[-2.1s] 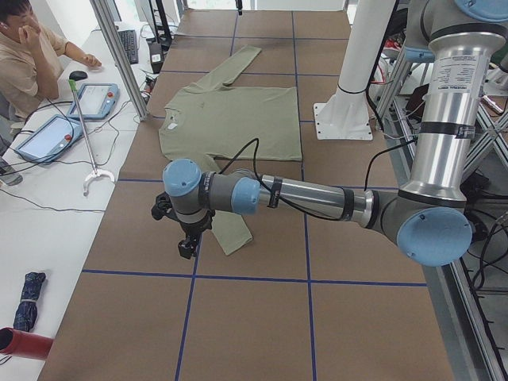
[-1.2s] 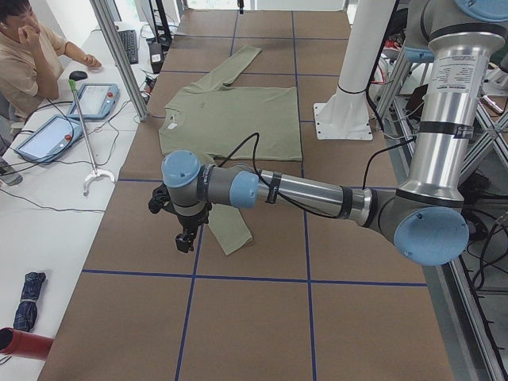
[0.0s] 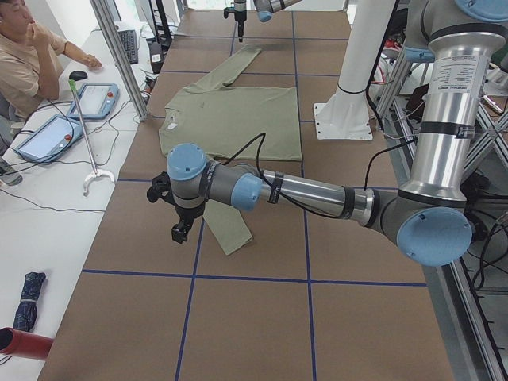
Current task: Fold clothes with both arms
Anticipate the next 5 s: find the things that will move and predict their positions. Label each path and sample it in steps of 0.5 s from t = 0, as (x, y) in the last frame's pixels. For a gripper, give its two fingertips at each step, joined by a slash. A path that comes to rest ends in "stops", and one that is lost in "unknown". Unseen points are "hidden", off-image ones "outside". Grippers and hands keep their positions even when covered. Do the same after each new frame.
robot's left gripper: (184, 239)/(199, 215) (184, 238)/(199, 215) (184, 238)/(199, 214) (184, 238)/(200, 214) (184, 238)/(200, 214) (185, 237)/(200, 213) (184, 236)/(200, 212) (183, 233)/(199, 209) (179, 225)/(196, 202) (178, 218)/(196, 197) (179, 220)/(196, 198)
robot's right gripper: (242, 44)/(243, 38) (245, 47)/(246, 42) (247, 48)/(248, 43) (247, 48)/(249, 44) (248, 48)/(249, 47) (248, 47)/(248, 46) (243, 47)/(243, 47) (227, 61)/(227, 61) (208, 75)/(208, 75) (207, 114)/(208, 114) (210, 133)/(211, 132)

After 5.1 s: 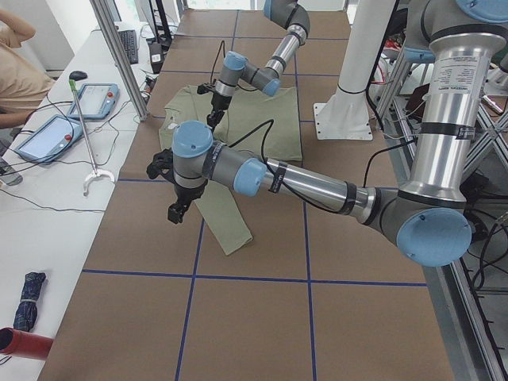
robot's left gripper: (179, 220)/(197, 198) (187, 220)/(204, 199) (206, 216)/(216, 194) (220, 229)/(226, 207) (230, 257)/(234, 235) (227, 254)/(230, 233) (224, 256)/(228, 235) (226, 258)/(229, 239) (226, 257)/(228, 242) (227, 249)/(227, 249) (230, 240)/(230, 239)
robot's right gripper: (210, 134)/(211, 134) (205, 135)/(212, 131) (209, 118)/(219, 113) (214, 84)/(223, 81) (220, 67)/(227, 64) stops

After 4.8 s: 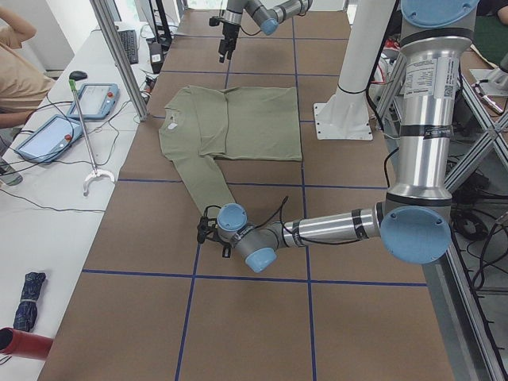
olive green long-sleeved shirt: (225, 140) (225, 138) (227, 132) (228, 127) stops
robot's left gripper: (227, 245)/(227, 245) (232, 215)/(232, 214) (225, 149)/(225, 148) (218, 97)/(218, 97) (214, 78)/(214, 78) (219, 78)/(219, 78) (219, 79)/(219, 78) (226, 82)/(223, 72) (241, 95)/(238, 85) (249, 105)/(247, 95) (250, 105)/(248, 95)
robot's right gripper: (222, 64)/(229, 61) (224, 62)/(231, 59) (227, 53)/(233, 50) (229, 43)/(234, 39) (230, 41)/(235, 37) (229, 38)/(234, 35) (229, 37)/(234, 33) (232, 41)/(238, 38) (256, 62)/(263, 59) (282, 84)/(290, 79) (289, 91)/(297, 85)

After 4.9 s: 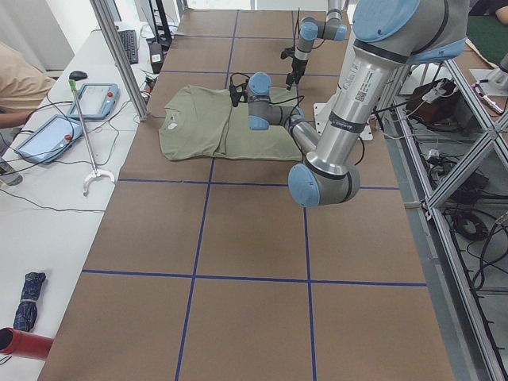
robot's left gripper: (250, 105)/(248, 95) (250, 105)/(248, 95) (250, 105)/(248, 94) (250, 105)/(248, 94) (252, 107)/(249, 96) (266, 131)/(262, 120) (291, 158)/(286, 147) (297, 163)/(292, 154) (300, 163)/(295, 156) (300, 161)/(299, 159) (302, 150)/(301, 150)
robot's right gripper: (289, 91)/(297, 85) (289, 91)/(297, 86) (291, 92)/(297, 87) (293, 92)/(297, 89) (295, 89)/(296, 89) (297, 86)/(298, 86) stops

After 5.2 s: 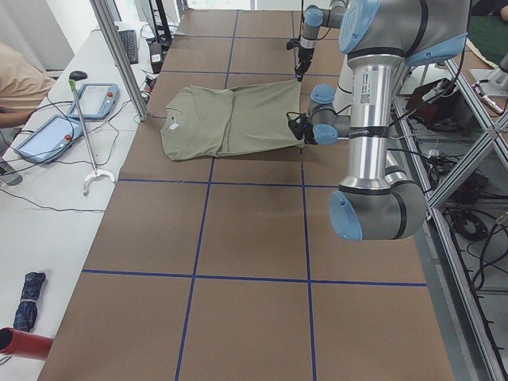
olive green long-sleeved shirt: (232, 120) (230, 120) (227, 121) (223, 121) (218, 122) (213, 122) stops
robot's left gripper: (307, 142)/(306, 142) (314, 124)/(314, 123) (288, 115)/(288, 114) (242, 125)/(242, 125) (211, 135)/(211, 135) (191, 148)/(191, 148) (188, 155)/(188, 155) (186, 155)/(186, 151) (183, 153)/(182, 147) (182, 151)/(182, 144) (183, 149)/(183, 142)
robot's right gripper: (300, 82)/(301, 81) (300, 70)/(301, 70) (278, 66)/(278, 66) (248, 64)/(248, 64) (216, 70)/(216, 69) (199, 79)/(200, 79) (197, 82)/(197, 82) (196, 82)/(198, 81) (205, 80)/(209, 78) (228, 79)/(235, 76) (234, 81)/(243, 80)

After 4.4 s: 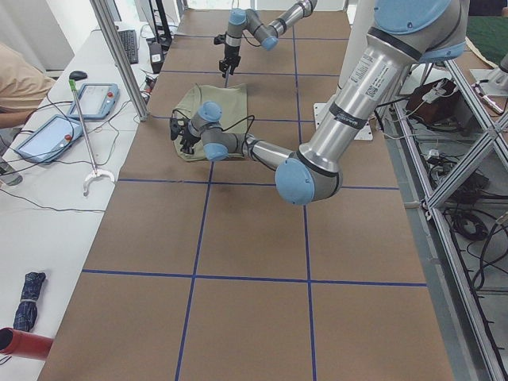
olive green long-sleeved shirt: (212, 123) (212, 123) (212, 123) (212, 123) (223, 117) (238, 110) (256, 104) (267, 103) stops
robot's left gripper: (182, 151)/(182, 145) (183, 149)/(183, 143) (183, 147)/(183, 141) (183, 147)/(183, 140) (183, 146)/(183, 140) (189, 143)/(189, 136) (214, 132)/(212, 124) (237, 124)/(234, 113) (249, 133)/(246, 121) (254, 140)/(250, 129) (256, 143)/(252, 132)
robot's right gripper: (225, 79)/(232, 76) (232, 80)/(241, 79) (238, 87)/(247, 86) (240, 88)/(245, 87) (246, 83)/(247, 83) (274, 77)/(274, 77) (308, 83)/(309, 83) (320, 84)/(322, 82) (306, 79)/(314, 74) (280, 71)/(291, 68) (272, 72)/(283, 70)

